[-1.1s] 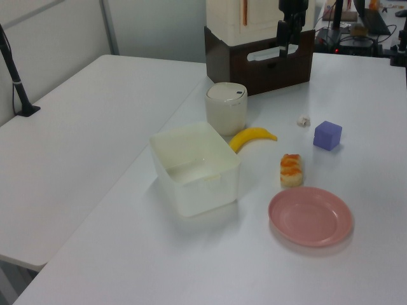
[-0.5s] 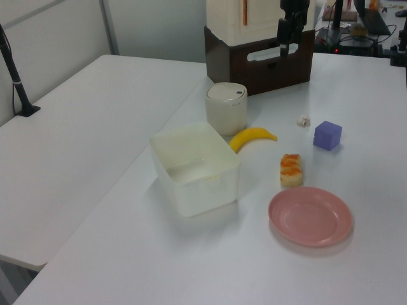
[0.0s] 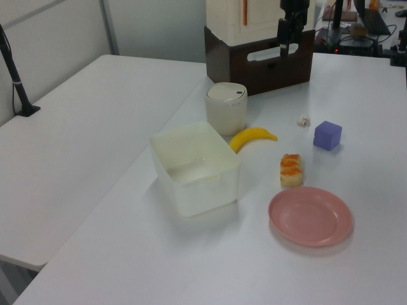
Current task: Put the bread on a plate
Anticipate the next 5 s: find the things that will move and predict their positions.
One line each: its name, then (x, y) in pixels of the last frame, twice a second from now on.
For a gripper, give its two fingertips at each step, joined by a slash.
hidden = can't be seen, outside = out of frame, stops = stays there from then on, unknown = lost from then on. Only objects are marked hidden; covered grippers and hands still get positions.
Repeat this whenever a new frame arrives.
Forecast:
bread roll with orange topping: (291, 170) (291, 170) (291, 170) (291, 170) (291, 170) (291, 170) (291, 170) (294, 169) (292, 163) (289, 151) (308, 180)
gripper: (297, 44)/(285, 56) (297, 45)/(287, 57) (298, 62)/(292, 75) (301, 97)/(285, 109) (307, 120)/(285, 132) (308, 144)/(285, 159) (307, 151)/(286, 168) (300, 157)/(291, 165) (291, 156)/(289, 158) (287, 140)/(286, 141) (311, 172)/(310, 174)

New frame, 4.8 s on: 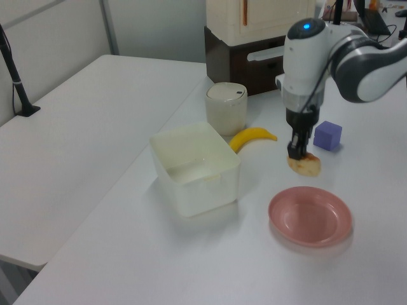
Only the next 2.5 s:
bread roll with orange topping: (304, 163) (314, 200) (318, 216) stops
gripper: (301, 154)/(300, 156) (316, 179)/(315, 183) (320, 164)/(314, 191) (300, 117)/(289, 138) (296, 63)/(283, 78) (300, 45)/(287, 57)

